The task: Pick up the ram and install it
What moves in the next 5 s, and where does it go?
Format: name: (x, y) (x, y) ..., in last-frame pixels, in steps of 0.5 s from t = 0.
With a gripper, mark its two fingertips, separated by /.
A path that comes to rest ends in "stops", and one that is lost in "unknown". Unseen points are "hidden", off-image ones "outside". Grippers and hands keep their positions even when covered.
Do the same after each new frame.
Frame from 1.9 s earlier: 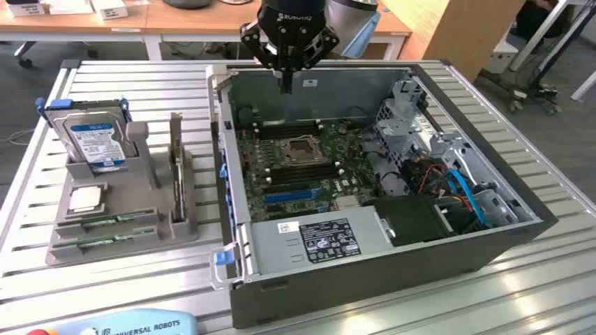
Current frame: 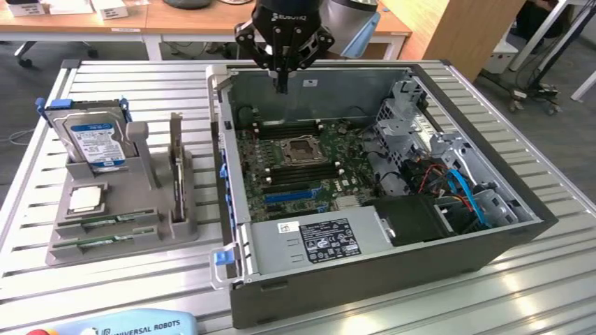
gripper: (281, 90)/(281, 90) (276, 90)/(276, 90) (271, 90)/(271, 90) (265, 90)/(265, 90) (259, 90)/(258, 90) (251, 91)/(251, 91) (243, 91)/(243, 91) (234, 91)/(234, 91) (225, 92)/(224, 92) (214, 92)/(214, 92) (204, 92)/(204, 92)

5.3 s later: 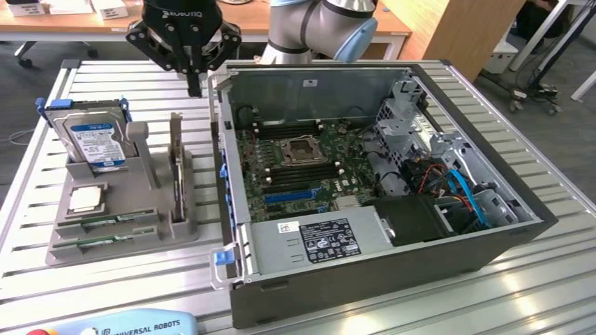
gripper: (198, 93)/(198, 93) (187, 93)/(187, 93) (177, 93)/(177, 93) (168, 94)/(168, 94) (158, 94)/(158, 94) (148, 94)/(148, 94) (138, 95)/(137, 95) (127, 95)/(127, 95) (115, 95)/(114, 95) (103, 96)/(103, 96) (94, 96)/(94, 96)

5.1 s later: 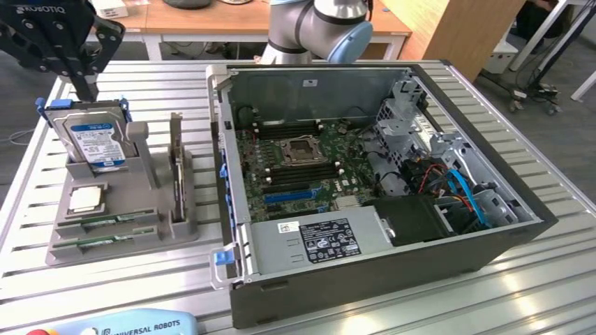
gripper: (92, 96)/(92, 96) (88, 96)/(88, 96) (88, 96)/(88, 96) (87, 99)/(87, 99) (86, 103)/(86, 103) (85, 108)/(85, 108) stops

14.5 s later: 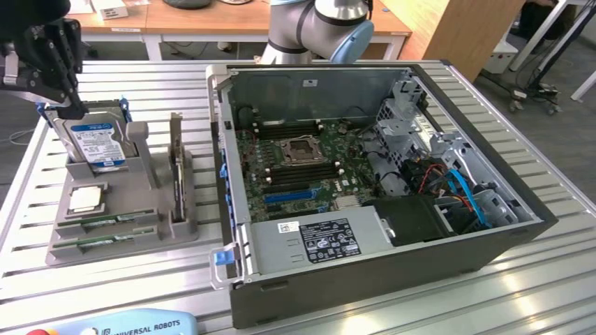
gripper: (75, 115)/(74, 115) (74, 116)/(74, 116) (74, 116)/(74, 117) (74, 117)/(73, 117) (74, 117)/(74, 118) (76, 123)/(76, 123) (79, 128)/(79, 128) (82, 133)/(82, 133) (84, 138)/(84, 138) (86, 142)/(86, 142) (88, 145)/(88, 145)

